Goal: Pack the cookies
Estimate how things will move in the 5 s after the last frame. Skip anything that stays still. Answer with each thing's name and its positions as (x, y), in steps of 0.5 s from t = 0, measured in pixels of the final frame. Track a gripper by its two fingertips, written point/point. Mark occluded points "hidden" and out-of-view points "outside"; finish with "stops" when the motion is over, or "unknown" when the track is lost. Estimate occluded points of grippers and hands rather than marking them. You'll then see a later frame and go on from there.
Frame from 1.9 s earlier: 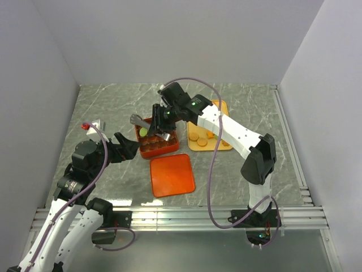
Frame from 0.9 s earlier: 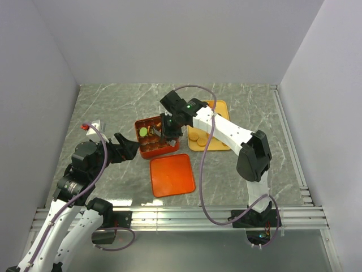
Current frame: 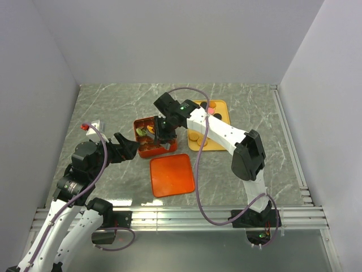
metal tongs: (157, 139) (169, 133) (199, 121) (207, 125) (217, 122) (220, 116) (215, 110) (214, 113) (212, 116) (213, 112) (215, 105)
small orange round cookie: (212, 105) (212, 105) hidden hidden (212, 105) hidden hidden hidden hidden hidden (209, 93)
robot's right gripper: (155, 145)/(158, 145) (162, 140)/(165, 139) (202, 125)/(206, 126) (204, 131)/(209, 132) (217, 131)/(223, 132) (213, 114)/(219, 115) (212, 112)/(219, 114) (210, 117)/(217, 119) (209, 121)/(215, 122) (212, 119)/(217, 120) (214, 109)/(219, 110)

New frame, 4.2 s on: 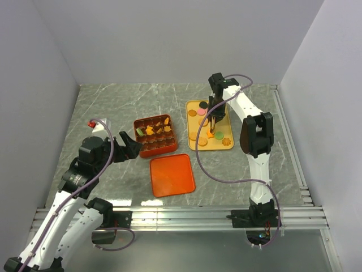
metal tongs: (212, 117) (214, 110) (207, 109) (176, 131) (170, 141) (172, 143) (176, 138) (198, 119) (221, 130) (243, 142) (246, 146)
small orange round cookie: hidden hidden (199, 99) (163, 122) (157, 133) (159, 136) stops
robot's right gripper: (210, 122)/(215, 123) (214, 113)/(219, 114) (206, 115)/(211, 116) (170, 141)/(175, 141) (170, 151)/(175, 151) (170, 151)/(176, 151) (172, 146)/(180, 146) (195, 123)/(203, 125) (237, 134)/(244, 137) (239, 150)/(249, 153) (234, 150)/(251, 155)

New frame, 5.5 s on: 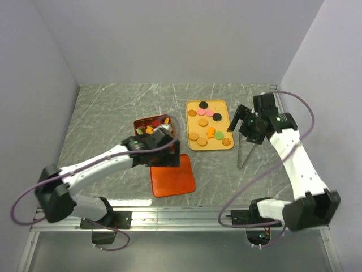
orange square lid: (172, 175) (172, 175) (173, 174) (157, 150) (129, 112) (116, 86) (138, 86) (141, 86) (140, 101) (169, 102) (167, 116)
robot's left gripper: (159, 164)/(179, 163) (186, 176)/(203, 178) (194, 182)/(194, 182) (194, 174)/(194, 174) (157, 122)/(157, 122) (127, 107)/(127, 107) (151, 111)/(151, 111) (144, 113)/(144, 113) (142, 111)/(143, 111) (138, 125)/(150, 118) (132, 123)/(147, 114)
robot's right gripper: (228, 130)/(246, 139) (226, 144)/(243, 152) (229, 153)/(247, 159) (223, 130)/(241, 136) (200, 91)/(206, 101) (175, 89)/(166, 101) (160, 88)/(144, 100) (155, 85)/(151, 88) (159, 92)/(157, 93) (189, 95)/(187, 96) (178, 108)/(178, 110)

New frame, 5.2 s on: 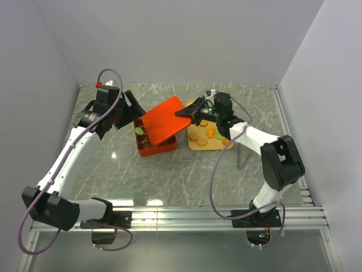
orange cookie tin: (156, 135) (156, 135) (156, 135) (157, 135) (161, 136) stops
orange square lid: (166, 120) (151, 120) (149, 126) (151, 129) (156, 131) (160, 133) (163, 134) stops
robot's left gripper: (130, 121)/(144, 112) (127, 131)/(140, 124) (129, 134)/(141, 127) (132, 134)/(143, 128) (136, 135)/(147, 129) (139, 137)/(149, 131) (145, 139)/(156, 133) (146, 135)/(157, 129) (147, 134)/(162, 127) (146, 132)/(162, 125) (145, 129)/(162, 123)
robot's right gripper: (175, 114)/(175, 115) (158, 113)/(158, 114) (155, 119)/(156, 120) (157, 124)/(157, 125) (162, 127)/(162, 128) (167, 127)/(172, 134) (179, 128)/(186, 136) (193, 123)/(198, 127) (188, 138)/(189, 139) (185, 138)/(185, 138) (184, 138)/(184, 138)

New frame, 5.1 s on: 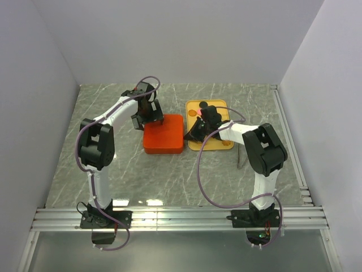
robot's left gripper: (145, 130)/(162, 124) (144, 130)/(161, 123) (146, 129)/(162, 122) (147, 129)/(163, 121) (147, 129)/(163, 122) (140, 127)/(156, 120) (124, 116)/(141, 108) (109, 120)/(127, 111) (100, 144)/(118, 135) (100, 141)/(118, 135) (102, 133)/(120, 128)
robot's right gripper: (184, 138)/(184, 138) (184, 137)/(185, 137) (190, 132)/(191, 133) (174, 113)/(174, 114) (172, 119)/(172, 119) (175, 113)/(176, 114) (182, 98)/(183, 99) (198, 122)/(199, 122) (210, 138)/(221, 135) (212, 141)/(227, 135) (210, 137)/(226, 132)

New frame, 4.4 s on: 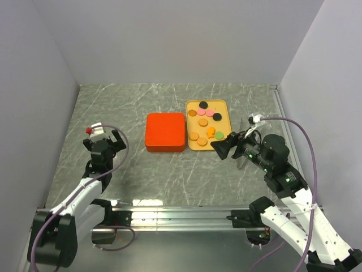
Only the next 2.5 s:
robot's left gripper: (100, 142)/(119, 135) (102, 135)/(120, 130) (103, 132)/(121, 128) stops
robot's right gripper: (211, 142)/(226, 136) (209, 139)/(225, 132) (219, 135)/(237, 136) (232, 136)/(251, 137) (238, 129)/(257, 132) (241, 130)/(259, 133)

